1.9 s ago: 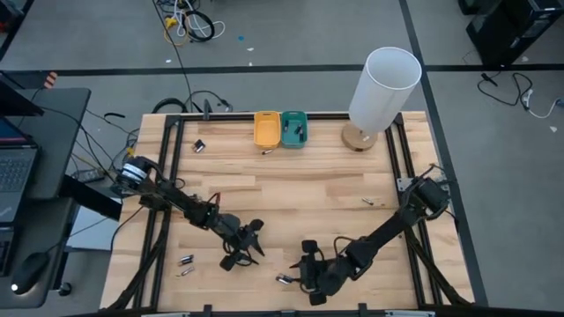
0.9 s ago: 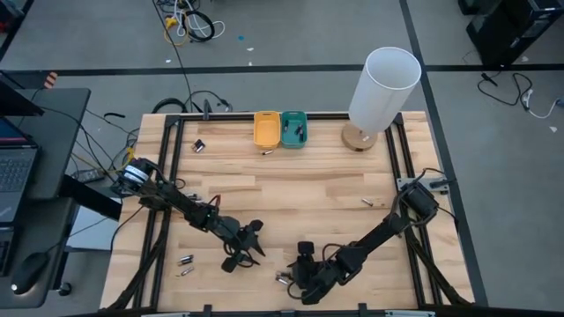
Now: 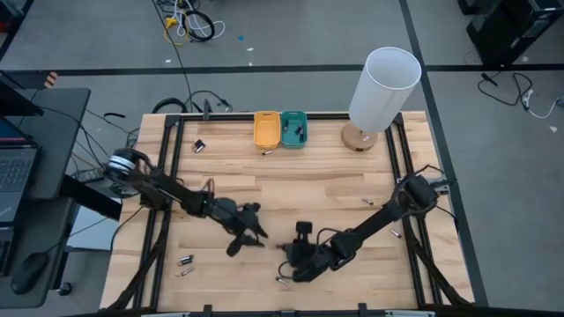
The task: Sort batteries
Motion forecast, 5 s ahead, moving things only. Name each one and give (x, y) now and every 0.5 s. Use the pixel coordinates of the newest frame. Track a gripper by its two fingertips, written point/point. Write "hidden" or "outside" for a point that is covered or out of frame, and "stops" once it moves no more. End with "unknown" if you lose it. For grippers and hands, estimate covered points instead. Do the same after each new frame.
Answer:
black and silver battery: (279, 247) (280, 200) hidden hidden hidden (292, 143) stops
thin silver battery: (200, 148) (200, 148) hidden (200, 148) (200, 148) (200, 148) hidden hidden hidden hidden (228, 153)
robot's left gripper: (268, 237)/(265, 245) (252, 173)/(255, 181) (230, 138)/(235, 142) (207, 131)/(216, 135) (199, 138)/(209, 140) (196, 135)/(206, 139) (188, 140)/(197, 145) (194, 145)/(201, 150) (196, 147)/(203, 152) (201, 135)/(208, 140) (195, 143)/(203, 147)
robot's right gripper: (284, 248)/(284, 246) (289, 179)/(289, 177) (297, 131)/(298, 129) (296, 129)/(300, 123) (290, 130)/(294, 122) (291, 130)/(293, 122) (292, 132)/(294, 124) (293, 133)/(296, 125) stops

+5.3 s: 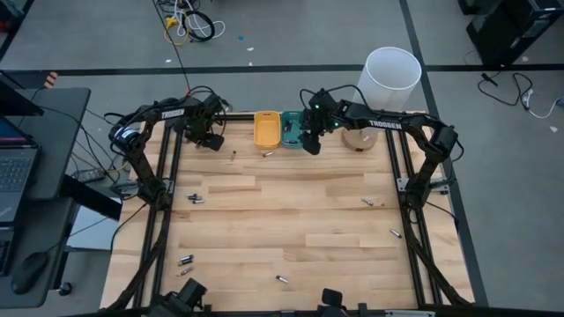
thin silver battery: (234, 156) (243, 158) (254, 160) (259, 161) stops
robot's left gripper: (196, 143)/(204, 147) (203, 146)/(207, 147) (213, 142)/(215, 143) (267, 118)/(268, 119) (289, 119)/(291, 120) (283, 117)/(291, 124) (232, 128)/(240, 135) (198, 137)/(208, 142) (190, 132)/(201, 135) stops
robot's right gripper: (298, 139)/(300, 130) (299, 140)/(301, 132) (306, 145)/(307, 139) (313, 135)/(316, 128) (319, 128)/(323, 120) (322, 132)/(325, 125) (322, 137)/(325, 130) (323, 142)/(325, 136) (321, 142)/(324, 135) (321, 142)/(323, 135) (322, 147)/(324, 140)

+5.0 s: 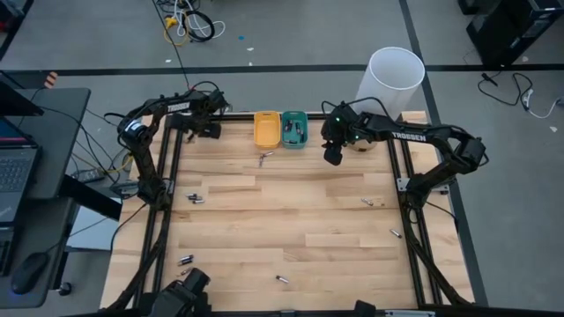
black and copper battery: (190, 138) (190, 138) (190, 138) (190, 138) (190, 139) (194, 142) (202, 149) (210, 156) (212, 160) (214, 164) hidden
robot's left gripper: (187, 133)/(198, 136) (187, 136)/(197, 135) (184, 130)/(194, 131) (186, 125)/(187, 126) (183, 131)/(183, 131) (191, 141)/(191, 141) (197, 137)/(197, 137) (210, 148)/(212, 149) (207, 159)/(216, 167) (214, 165)/(215, 166) (248, 135)/(249, 137)

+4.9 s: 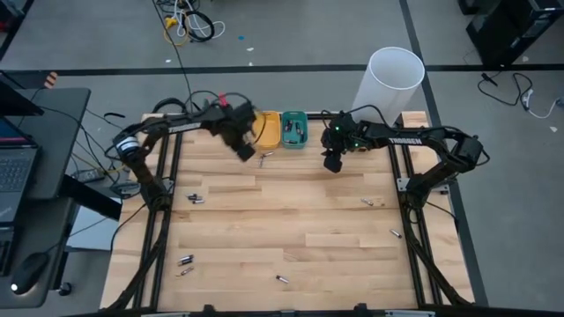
robot's left gripper: (237, 146)/(239, 147) (278, 124)/(279, 125) (292, 127)/(293, 129) (295, 125)/(298, 128) (287, 127)/(291, 130) (280, 117)/(284, 121) (258, 145)/(262, 150) (220, 190)/(225, 195) (198, 197)/(204, 205) (194, 194)/(197, 200) (198, 196)/(201, 201)
robot's right gripper: (322, 155)/(324, 148) (319, 155)/(321, 149) (320, 155)/(322, 149) (319, 155)/(322, 149) (319, 155)/(321, 148) (319, 155)/(321, 148) (314, 155)/(316, 149) (310, 158)/(313, 153) stops

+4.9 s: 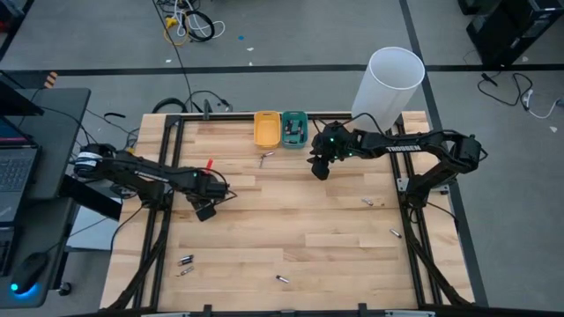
silver battery with black end: hidden hidden hidden (226, 216) (235, 219) (244, 223) (254, 226) (263, 229) (273, 233) (283, 236) (293, 240)
thin silver battery: (187, 271) (187, 271) (187, 271) (187, 271) (187, 271) (187, 271) (187, 271) hidden hidden hidden (189, 296)
robot's left gripper: (198, 196)/(200, 201) (201, 197)/(202, 199) (240, 183)/(242, 186) (267, 131)/(268, 134) (292, 125)/(294, 127) (287, 120)/(291, 125) (251, 164)/(254, 171) (210, 227)/(212, 236) (196, 256)/(200, 264) (182, 256)/(185, 264) (187, 259)/(190, 267)

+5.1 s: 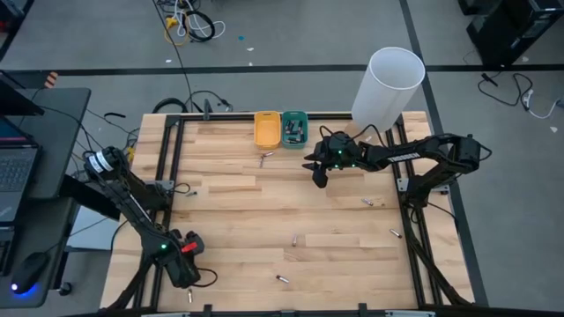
silver battery with black end: (295, 240) (307, 245) (319, 249) (331, 253) (344, 258) (357, 263) (369, 268) (382, 273) (393, 277) (404, 282) (411, 284)
silver battery with black end: hidden hidden hidden (235, 230) (243, 225) (256, 216) (269, 208) (280, 200) (292, 192) (303, 185) (312, 180)
robot's left gripper: (187, 257)/(190, 264) (192, 251)/(195, 256) (206, 238)/(208, 242) (209, 237)/(210, 240) (205, 236)/(209, 246) (210, 235)/(211, 237) (248, 185)/(249, 188) (280, 126)/(281, 128) (292, 123)/(293, 125) (297, 121)/(300, 127) (297, 128)/(299, 135)
robot's right gripper: (302, 166)/(304, 160) (302, 166)/(304, 160) (302, 165)/(304, 160) (302, 166)/(304, 160) (307, 171)/(309, 165) (309, 174)/(311, 168) (325, 179)/(327, 174) (328, 164)/(330, 160) (328, 163)/(330, 159) (340, 166)/(344, 162) (349, 173)/(352, 168)

